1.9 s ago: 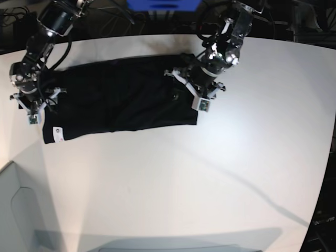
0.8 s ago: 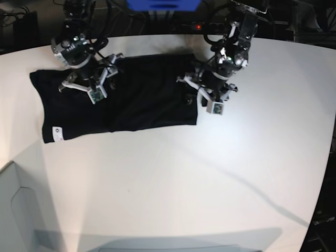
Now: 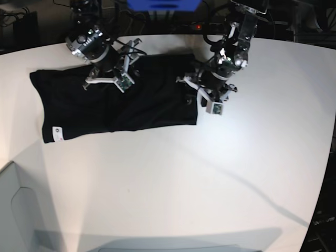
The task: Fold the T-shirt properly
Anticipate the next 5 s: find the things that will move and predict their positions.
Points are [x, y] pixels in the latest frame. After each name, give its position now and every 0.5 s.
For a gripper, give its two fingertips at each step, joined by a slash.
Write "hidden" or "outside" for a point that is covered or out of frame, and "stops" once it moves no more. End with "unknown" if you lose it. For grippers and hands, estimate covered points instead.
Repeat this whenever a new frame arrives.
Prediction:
black T-shirt: [117, 97] [117, 97] [117, 97] [116, 96] [116, 96] [116, 96] [117, 96] [118, 98] [117, 98] [122, 97] [140, 95]
robot's left gripper: [202, 106]/[186, 104] [202, 106]/[186, 103] [202, 106]/[187, 104] [202, 108]/[187, 105] [202, 108]/[187, 105] [202, 108]/[187, 105] [202, 108]/[186, 105] [202, 109]/[186, 106] [201, 119]/[185, 116] [203, 110]/[187, 108] [201, 112]/[185, 110]
robot's right gripper: [136, 75]/[121, 87] [129, 75]/[115, 88] [116, 75]/[115, 76] [105, 71]/[104, 72] [95, 75]/[86, 82] [60, 108]/[45, 112] [57, 111]/[44, 113] [60, 112]/[55, 112] [54, 112]/[52, 112] [69, 125]/[66, 126] [140, 110]/[138, 111]

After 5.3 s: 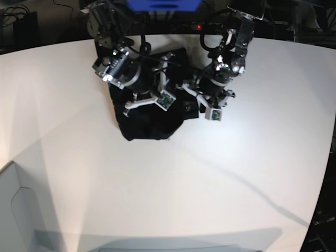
black T-shirt: [151, 94] [152, 94] [155, 95] [160, 95] [160, 94] [159, 93] [160, 94] stops
robot's left gripper: [201, 112]/[185, 110] [218, 117]/[202, 117] [220, 100]/[205, 101] [214, 101]/[199, 101] [240, 97]/[224, 99] [278, 97]/[264, 102] [283, 97]/[270, 103] [287, 99]/[274, 105] [289, 98]/[276, 104] [277, 98]/[266, 105] [219, 79]/[204, 83]
robot's right gripper: [172, 98]/[170, 100] [173, 96]/[171, 98] [180, 104]/[178, 107] [193, 93]/[191, 96] [189, 85]/[185, 92] [186, 97]/[176, 111] [167, 102]/[157, 114] [204, 61]/[199, 76] [166, 96]/[157, 109] [189, 68]/[182, 80] [170, 98]/[160, 111]

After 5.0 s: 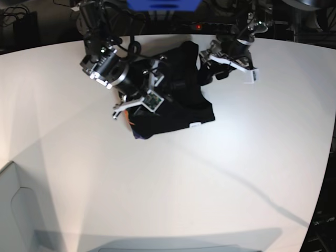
black T-shirt: [162, 93] [161, 93] [158, 95] [148, 101] [121, 101] [105, 98] stops
robot's left gripper: [219, 79]/[204, 83] [210, 84]/[195, 88] [195, 89]/[191, 90] [178, 113]/[177, 112] [130, 132]/[129, 131] [109, 139]/[108, 127] [126, 204]/[115, 183] [250, 141]/[230, 133] [237, 109]/[218, 102] [251, 101]/[232, 96] [246, 79]/[226, 73]
robot's right gripper: [170, 98]/[160, 111] [136, 122]/[123, 132] [129, 122]/[116, 131] [105, 127]/[92, 135] [72, 123]/[58, 127] [54, 111]/[40, 112] [58, 104]/[45, 105] [57, 99]/[52, 99] [77, 98]/[74, 98] [79, 94]/[76, 94] [60, 82]/[57, 82]

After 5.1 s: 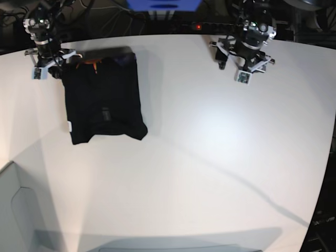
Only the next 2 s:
robot's left gripper: [244, 74]/[224, 68] [240, 57]/[221, 52] [234, 22]/[222, 19] outside [226, 0]/outside
robot's right gripper: [61, 78]/[59, 78] [70, 73]/[67, 73] [42, 50]/[39, 50] [55, 12]/[53, 12] [104, 6]/[102, 5]

